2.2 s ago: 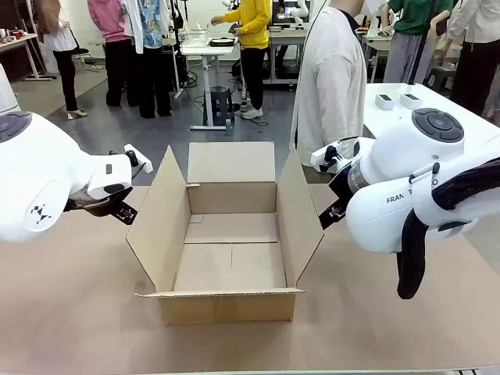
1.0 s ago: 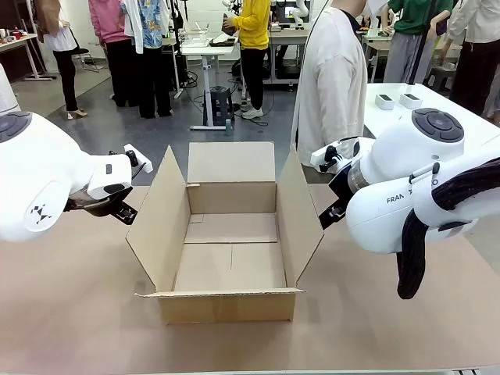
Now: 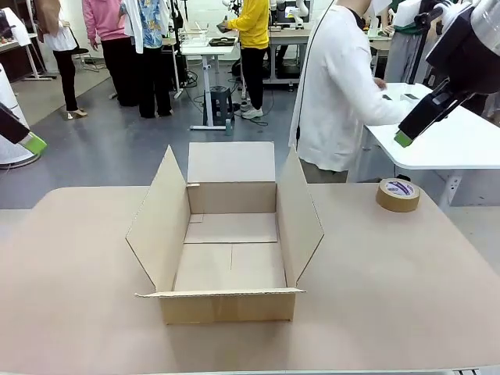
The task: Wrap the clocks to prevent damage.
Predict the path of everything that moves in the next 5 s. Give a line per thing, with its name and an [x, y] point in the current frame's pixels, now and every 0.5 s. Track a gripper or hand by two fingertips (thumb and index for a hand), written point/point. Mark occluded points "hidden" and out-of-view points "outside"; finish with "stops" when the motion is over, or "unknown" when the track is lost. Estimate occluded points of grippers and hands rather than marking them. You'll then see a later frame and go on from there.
white digital clock: [384, 102] hidden hidden hidden [428, 125] stops
white digital clock: [410, 101] [410, 101] [410, 101] hidden hidden hidden [446, 127] stops
clear bubble wrap: [418, 129] [412, 125] [406, 121] [418, 127] [430, 131] [434, 132] stops
hand on the left: [422, 114]/[430, 116] [429, 106]/[437, 109] [436, 98]/[444, 102] [470, 119]/[480, 122] [475, 127]/[484, 131] [484, 137]/[492, 141] [492, 146]/[498, 152] [479, 148]/[486, 153] [449, 148]/[455, 153] [410, 144]/[413, 150] [424, 135]/[429, 140]
hand on the right: [382, 86]/[386, 88] [381, 89]/[386, 92] [380, 93]/[385, 95] outside outside outside outside outside [412, 109]/[418, 112] outside outside
robot's left gripper: [38, 149]/[14, 126] [40, 156]/[19, 132] [1, 127]/[16, 103] outside outside outside outside outside outside [9, 96]/[9, 96] [59, 78]/[59, 78]
robot's right gripper: [435, 116]/[400, 142] [428, 120]/[395, 144] [426, 90]/[418, 105] [451, 116]/[455, 126] [449, 123]/[448, 136] [450, 127]/[448, 136] [449, 135]/[449, 139] [449, 137]/[449, 137] [450, 131]/[450, 131] [398, 115]/[398, 115] [324, 146]/[323, 146]

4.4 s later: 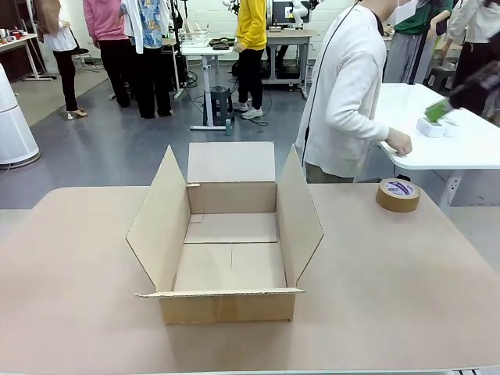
hand on the left: [407, 146]/[409, 152] [421, 137]/[425, 142] [435, 128]/[442, 131] [448, 119]/[458, 120] [444, 114]/[452, 118] [454, 134]/[455, 148] [452, 128]/[456, 138] [451, 122]/[457, 127] [449, 117]/[458, 119] outside outside
hand on the right: outside outside outside [408, 105]/[415, 104] [426, 109]/[437, 108] [436, 122]/[446, 118] [437, 118]/[448, 114] [437, 115]/[449, 111] [437, 112]/[451, 108] outside outside
robot's left gripper: outside [59, 78]/[59, 78] [59, 78]/[59, 78] [84, 77]/[84, 77] [89, 80]/[88, 80] [123, 116]/[123, 116] [159, 151]/[159, 151] [166, 182]/[166, 182] [152, 200]/[152, 200] [144, 206]/[144, 206] [143, 216]/[143, 216]
robot's right gripper: [421, 117]/[420, 117] [329, 138]/[328, 138] [316, 160]/[315, 160] [313, 160]/[313, 160] [289, 179]/[289, 179] [292, 185]/[291, 185] [298, 201]/[298, 201] [304, 208]/[303, 208] [312, 214]/[312, 214] [319, 230]/[319, 230] [318, 237]/[317, 237]

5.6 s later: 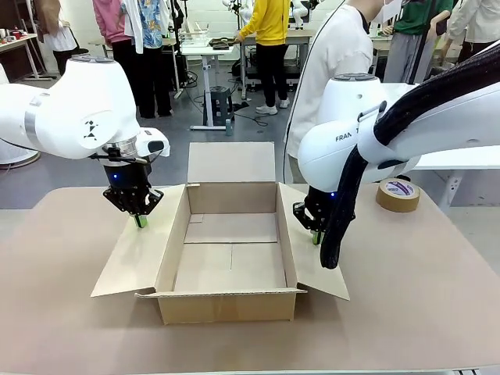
white digital clock: hidden hidden hidden hidden hidden hidden [265, 123] [251, 99] [246, 115] [233, 224] [233, 232]
white digital clock: hidden hidden hidden hidden hidden hidden [266, 112] [252, 101] [247, 127] [234, 200] [233, 208]
clear bubble wrap: hidden hidden hidden hidden hidden [303, 126] [266, 116] [251, 98] [246, 123] [234, 221] [234, 228]
hand on the left: outside outside outside outside outside [290, 115]/[287, 126] [246, 106]/[245, 115] [229, 96]/[236, 101] [223, 122]/[226, 132] [221, 198]/[200, 220] outside
hand on the right: outside outside outside outside outside outside [289, 105]/[289, 115] [283, 92]/[274, 104] [269, 115]/[270, 130] [250, 193]/[270, 214] outside

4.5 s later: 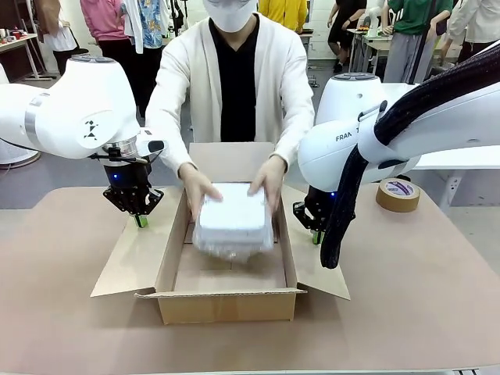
white digital clock: [233, 224] [233, 232] [232, 240] [232, 248] stops
white digital clock: [234, 200] [233, 208] [233, 216] [233, 223] stops
clear bubble wrap: [234, 221] [234, 228] [234, 235] [234, 241] stops
hand on the left: [221, 198]/[200, 220] outside outside outside outside outside [192, 159]/[188, 166] [198, 154]/[188, 162] [202, 215]/[186, 233] [206, 233]/[187, 255] [209, 228]/[191, 248]
hand on the right: [250, 193]/[270, 214] outside outside outside outside [278, 168]/[280, 177] [264, 167]/[265, 176] [243, 184]/[246, 193] [243, 184]/[245, 195] [243, 184]/[245, 195] outside
robot's left gripper: [142, 224]/[142, 224] [142, 224]/[142, 224] [142, 224]/[142, 224] [142, 220]/[141, 220] [114, 146]/[113, 146] [60, 150]/[60, 150] [45, 178]/[45, 178] [61, 187]/[61, 187] stops
robot's right gripper: [318, 240]/[317, 240] [318, 240]/[317, 240] [318, 240]/[317, 240] [318, 236]/[318, 236] [368, 171]/[368, 171] [434, 157]/[434, 157] [450, 192]/[450, 192] [453, 192]/[453, 192] stops

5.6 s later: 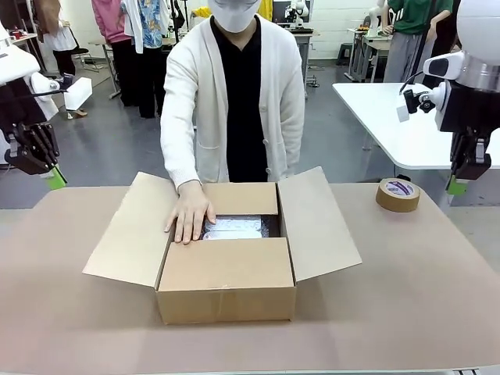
brown cardboard box: [224, 245] [224, 246] [224, 246] [224, 246] [224, 246] [224, 246] [224, 246] [221, 244] [207, 242] [202, 244] [199, 248]
robot's right gripper: [454, 192]/[454, 192] [413, 197]/[413, 198] [387, 217]/[387, 217] [388, 216]/[388, 216] [360, 228]/[360, 228] [338, 221]/[338, 221] [329, 240]/[329, 240] [306, 238]/[306, 238] [296, 231]/[297, 231] [283, 232]/[284, 232] [274, 225]/[274, 226]

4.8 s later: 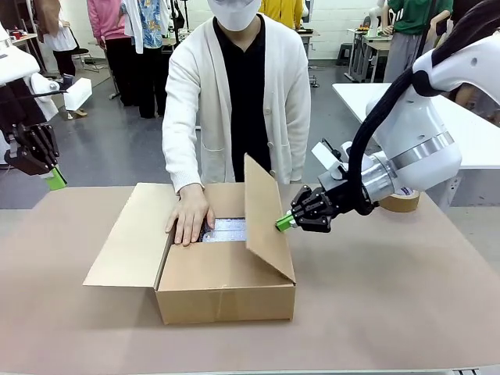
hand on the left: [212, 229]/[194, 242] [212, 229]/[194, 242] [214, 225]/[194, 242] [212, 145]/[211, 154] outside outside outside outside outside outside outside
robot's left gripper: [59, 188]/[59, 187] [59, 188]/[59, 187] [59, 188]/[59, 187] [59, 188]/[59, 187] [59, 188]/[59, 187] [59, 188]/[59, 188] [93, 172]/[93, 172] [100, 218]/[100, 218] [99, 221]/[99, 221] [98, 222]/[98, 222] [109, 249]/[109, 249]
robot's right gripper: [279, 227]/[279, 227] [267, 226]/[267, 226] stops

